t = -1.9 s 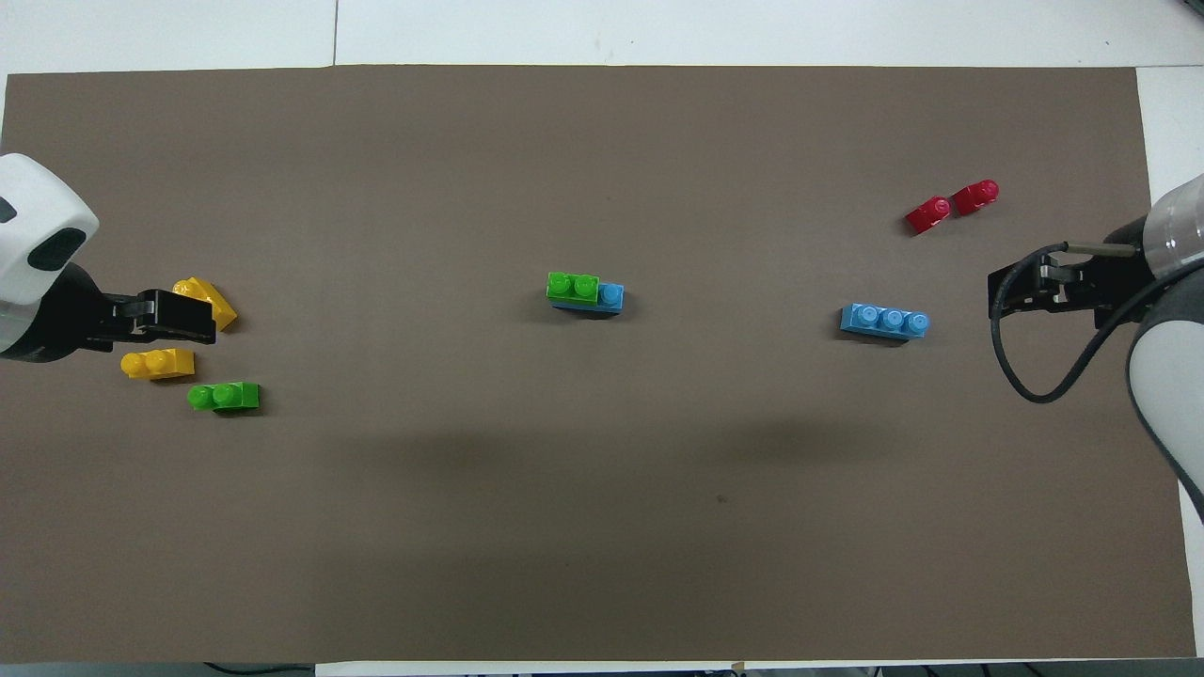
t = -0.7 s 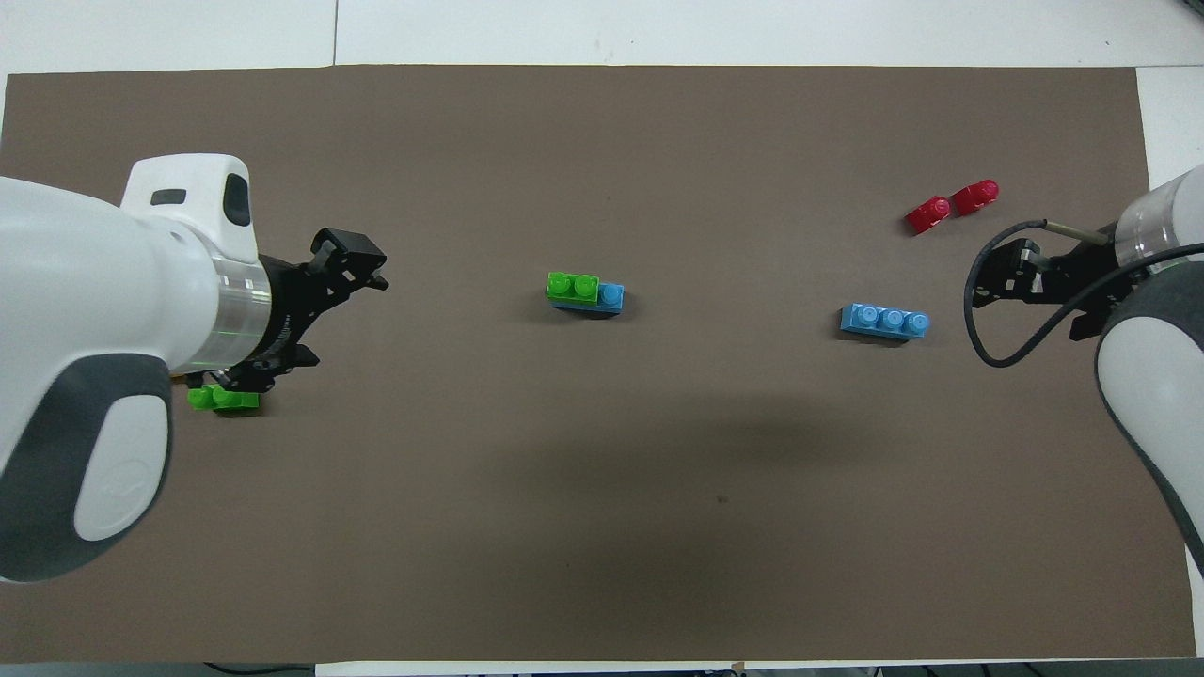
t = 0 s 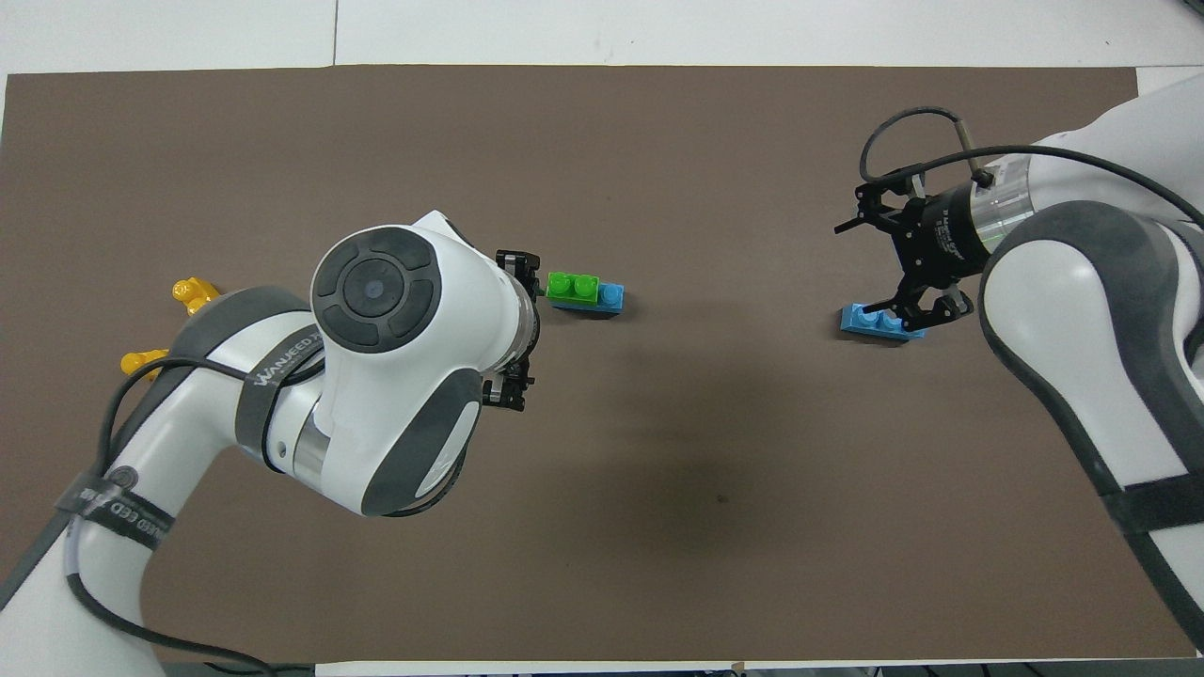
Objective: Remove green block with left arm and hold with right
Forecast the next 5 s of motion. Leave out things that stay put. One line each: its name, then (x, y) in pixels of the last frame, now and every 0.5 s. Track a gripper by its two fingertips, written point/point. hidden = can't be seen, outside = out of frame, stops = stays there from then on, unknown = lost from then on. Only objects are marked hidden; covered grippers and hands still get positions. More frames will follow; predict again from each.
robot's left gripper: (531, 293)/(523, 374) (551, 266)/(549, 341) (562, 254)/(563, 324) stops
robot's right gripper: (869, 304)/(843, 231) (733, 326)/(721, 258) (691, 322)/(690, 257) (663, 342)/(661, 280) (631, 338)/(636, 278) (621, 329)/(627, 268) (632, 301)/(641, 241) (612, 314)/(619, 255) (598, 320)/(605, 262) (597, 302)/(600, 279) (599, 301)/(601, 278)

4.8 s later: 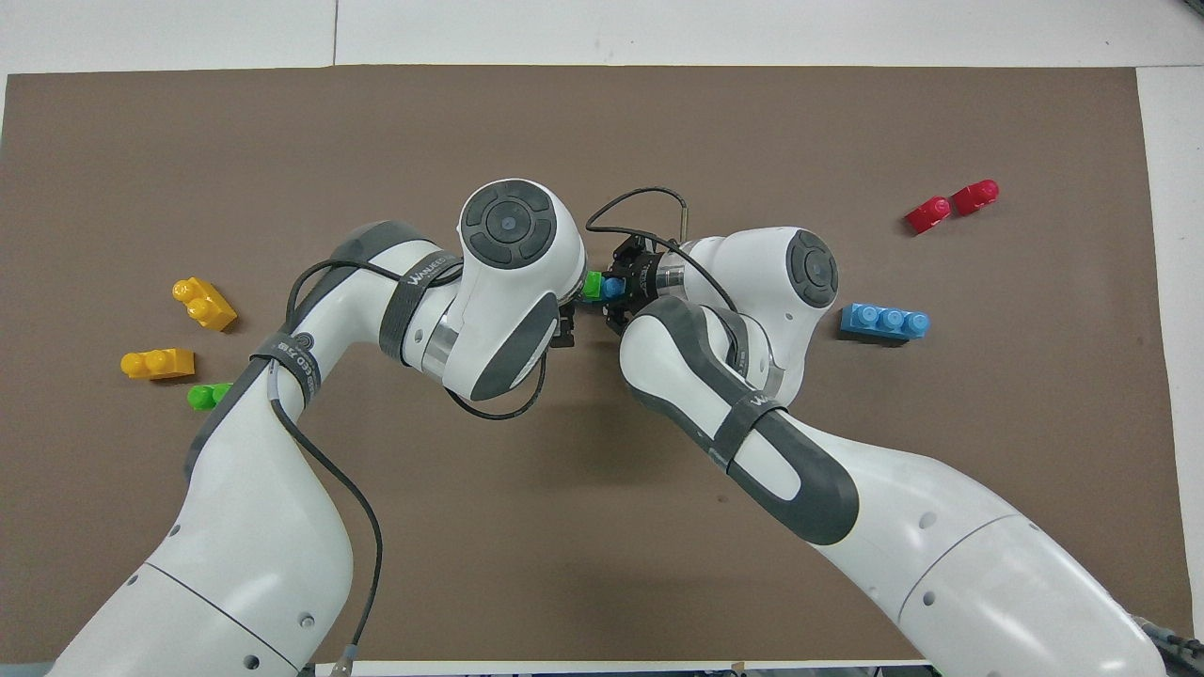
green toy brick: (576, 284) (576, 284) (576, 282) (531, 252) (440, 260) (351, 305) (305, 330) stops
long blue toy brick: (589, 290) (589, 290) (589, 288) (588, 286) (635, 265) (784, 242) (896, 228) (877, 240) (852, 244) (844, 243) (837, 243)
robot's left gripper: (560, 252)/(565, 319) (561, 256)/(566, 312) (562, 269)/(563, 294) (533, 240)/(535, 267) (421, 233)/(416, 262) (343, 288)/(328, 311) (300, 303)/(282, 323) (296, 312)/(276, 328) (304, 310)/(284, 325) (321, 305)/(264, 340) (281, 269)/(215, 308)
robot's right gripper: (599, 301)/(601, 278) (599, 301)/(602, 278) (599, 301)/(602, 277) (597, 297)/(599, 273) (627, 287)/(626, 263) (806, 241)/(793, 217) (918, 230)/(907, 205) (881, 254)/(877, 229) (856, 257)/(853, 233) (851, 255)/(849, 231) (842, 255)/(841, 232)

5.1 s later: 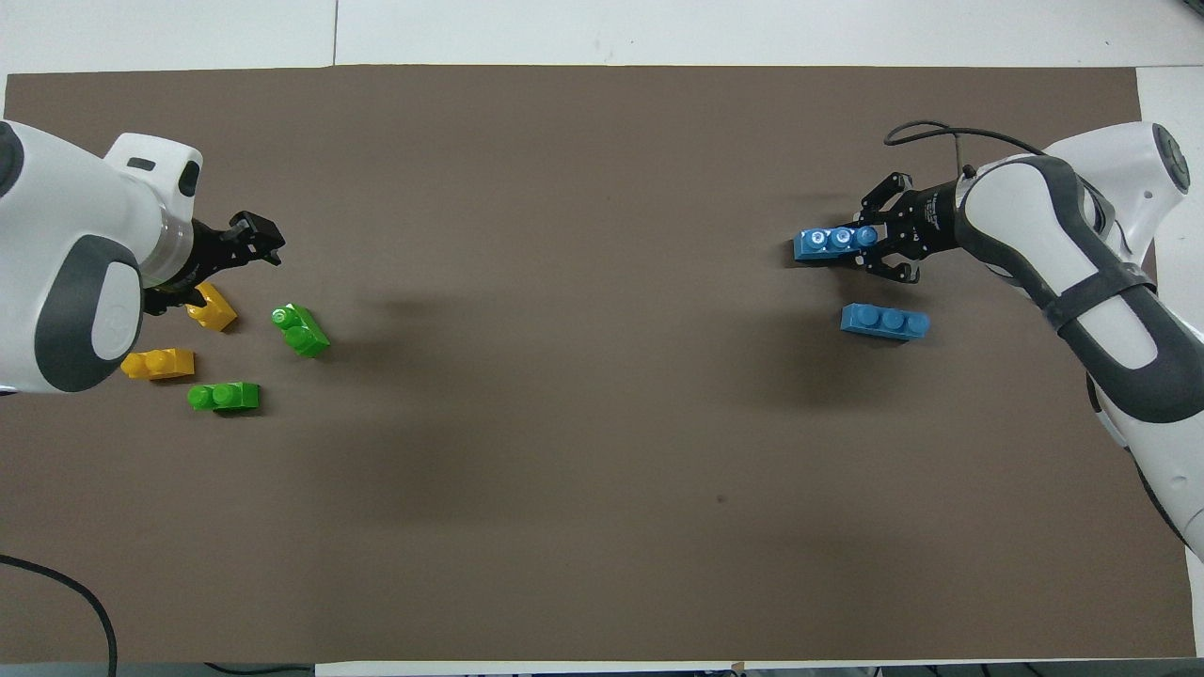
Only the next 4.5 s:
robot's left gripper: (269, 256)/(200, 295) (224, 241)/(136, 266) (193, 286)/(94, 303) (185, 334)/(84, 343) (195, 336)/(97, 345) stops
robot's right gripper: (842, 255)/(840, 231) (840, 257)/(838, 234) (841, 263)/(838, 225) (883, 254)/(877, 182) (964, 259)/(938, 185) (1068, 265)/(1005, 219) (1132, 285)/(1048, 256) (1095, 310)/(997, 298) (1085, 306)/(983, 301) (1105, 312)/(1000, 309)

